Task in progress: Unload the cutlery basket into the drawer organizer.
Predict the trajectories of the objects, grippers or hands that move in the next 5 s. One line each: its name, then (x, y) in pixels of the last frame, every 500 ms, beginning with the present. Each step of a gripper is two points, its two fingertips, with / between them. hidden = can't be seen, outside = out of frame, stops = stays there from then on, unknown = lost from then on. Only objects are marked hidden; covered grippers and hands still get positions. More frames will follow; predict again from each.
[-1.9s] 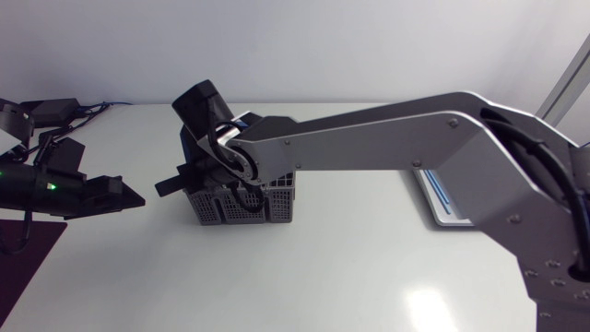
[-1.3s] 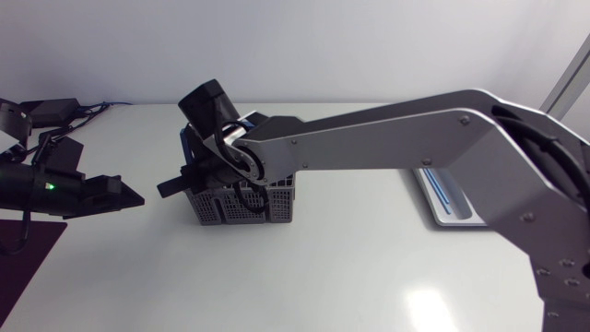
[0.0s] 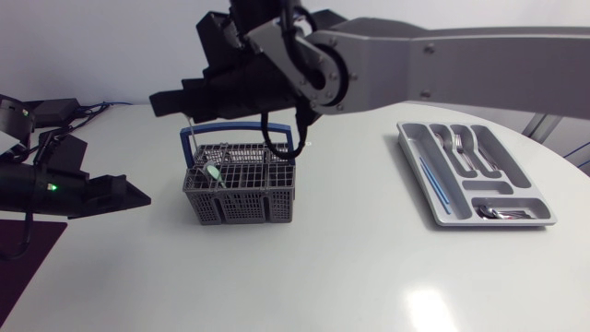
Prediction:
small metal spoon: (192, 127) (238, 117) (330, 119) (436, 145) (488, 178) (514, 204) (506, 211) stops
robot's left gripper: (130, 212)/(154, 208) (150, 201)/(175, 189) (171, 190)/(199, 174) (179, 188)/(207, 169) (182, 192)/(210, 173) (183, 192)/(210, 173) (187, 192)/(214, 172) (184, 187)/(208, 169) (184, 179)/(206, 162) (189, 175)/(201, 165) (193, 178)/(204, 170)
robot's right gripper: (182, 110)/(182, 110) (230, 94)/(230, 94) (327, 107)/(327, 107) (431, 135)/(431, 135) (498, 164)/(498, 164) (509, 188)/(509, 188) (504, 191)/(504, 191) (497, 199)/(505, 195) (490, 204)/(523, 186) (478, 185)/(516, 162) (457, 184)/(495, 160)

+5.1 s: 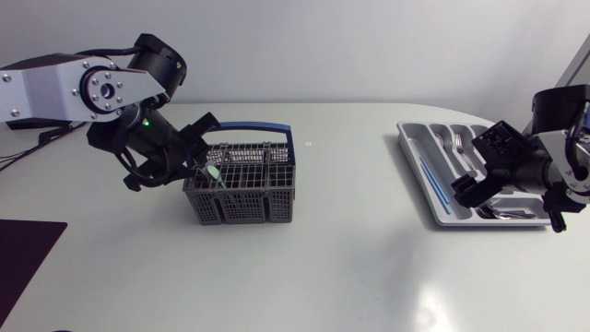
small metal spoon: (213, 185) (213, 185) (213, 185) (213, 185) (213, 185) (213, 185) (211, 183) (205, 174) (195, 160) (189, 149) (221, 172)
robot's left gripper: (193, 179)/(204, 170) (194, 180)/(204, 172) (199, 186)/(209, 178) (203, 184)/(212, 177) (201, 183)/(210, 175) (201, 179)/(205, 176) (201, 173)/(203, 172) (197, 161)/(199, 160) (185, 149)/(187, 148) (172, 128)/(174, 126) (211, 159)/(213, 157)
robot's right gripper: (454, 185)/(492, 161) (448, 188)/(485, 164) (448, 188)/(485, 164) (448, 191)/(484, 167) (448, 191)/(484, 167) (448, 191)/(484, 167) (448, 190)/(485, 166) (445, 189)/(482, 164) (445, 185)/(484, 159) (433, 179)/(474, 148) (379, 202)/(413, 163)

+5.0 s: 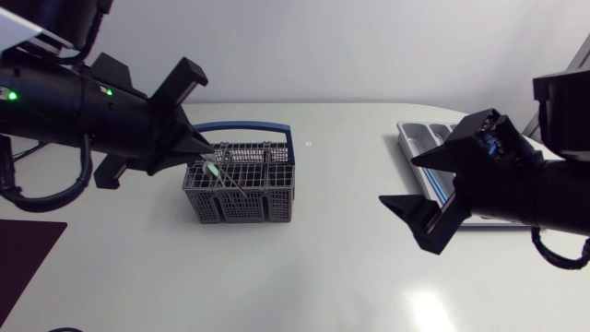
small metal spoon: (221, 172) (249, 192) (261, 194) (264, 189) (265, 189) (266, 189) (281, 186) (335, 180) (409, 179) (465, 185) (494, 197)
robot's left gripper: (211, 159)/(213, 157) (240, 180)/(242, 178) (248, 178)/(250, 175) (252, 175)/(254, 173) (255, 177)/(257, 175) (256, 180)/(260, 173) (229, 163)/(250, 128) (184, 157)/(209, 120) (170, 172)/(200, 137) (162, 185)/(197, 152) (161, 190)/(197, 158)
robot's right gripper: (379, 202)/(413, 163) (305, 214)/(337, 171) (268, 208)/(292, 174) (264, 200)/(281, 177) (260, 196)/(267, 186) (262, 190)/(263, 190) (271, 197)/(271, 197) (331, 185)/(331, 185) (405, 175)/(405, 175) (449, 193)/(449, 193) (487, 204)/(487, 204)

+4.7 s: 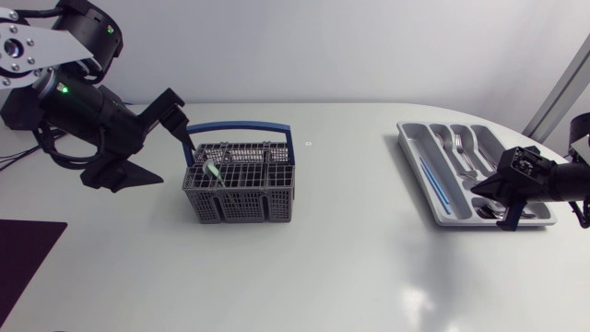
small metal spoon: (483, 189) (501, 202) (505, 207) (506, 210) stops
robot's left gripper: (161, 187)/(197, 155) (161, 195)/(198, 164) (160, 200)/(197, 169) (158, 203)/(195, 171) (148, 207)/(188, 177) (140, 208)/(181, 179) (138, 203)/(179, 177) (138, 197)/(179, 175) (150, 180)/(191, 168) (164, 158)/(205, 163) (171, 157)/(208, 176)
robot's right gripper: (469, 194)/(469, 194) (495, 205)/(495, 205) (505, 207)/(506, 202) (501, 196)/(507, 179) (436, 180)/(448, 154) (357, 170)/(372, 144) (306, 164)/(326, 144) (267, 164)/(291, 148) (262, 176)/(287, 158) (271, 201)/(298, 177) (276, 207)/(303, 180)

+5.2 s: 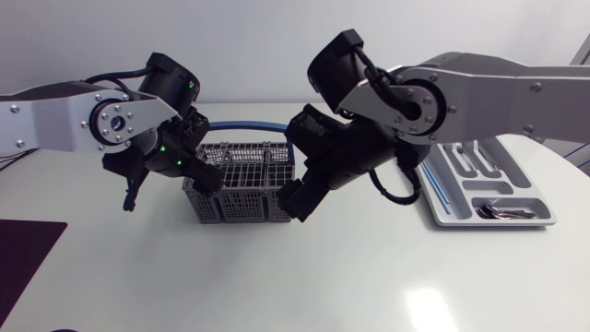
robot's left gripper: (176, 164)/(211, 186) (189, 161)/(206, 173) (197, 164)/(210, 174) (205, 169)/(211, 174) (207, 169)/(209, 170) (211, 164)/(212, 165) (205, 162)/(206, 163) (208, 155)/(209, 157) (203, 143)/(205, 145) (197, 137)/(199, 139) (188, 151)/(190, 153)
robot's right gripper: (279, 210)/(305, 184) (284, 209)/(310, 182) (286, 209)/(312, 181) (288, 215)/(313, 187) (289, 215)/(314, 187) (289, 214)/(315, 185) (290, 216)/(316, 187) (290, 215)/(316, 185) (291, 216)/(317, 186) stops

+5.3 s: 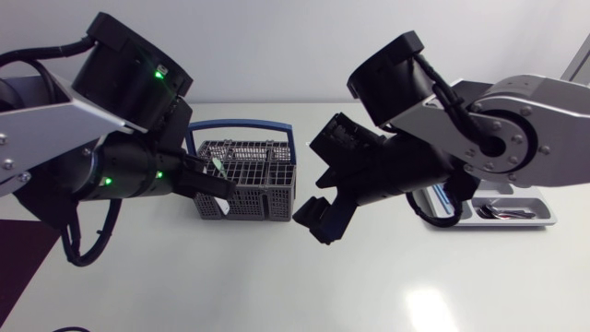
white plastic spoon: (213, 196) (231, 202) (250, 208) (258, 208) (264, 207) (264, 208) (268, 213) (296, 221) (378, 214) (447, 203) (502, 195)
robot's left gripper: (197, 179)/(199, 180) (221, 198)/(223, 198) (229, 202)/(231, 202) (241, 203)/(243, 203) (244, 204)/(246, 204) (245, 204)/(247, 203) (246, 192)/(248, 192) (207, 144)/(208, 143) (199, 163)/(230, 144) (191, 170)/(222, 158) (193, 174)/(223, 167)
robot's right gripper: (292, 223)/(319, 187) (283, 253)/(304, 207) (270, 250)/(290, 205) (257, 234)/(277, 196) (256, 219)/(266, 200) (256, 214)/(257, 211) (258, 218)/(258, 217) (287, 225)/(287, 224) (371, 217)/(371, 216) (449, 209)/(449, 208) (494, 201)/(494, 201)

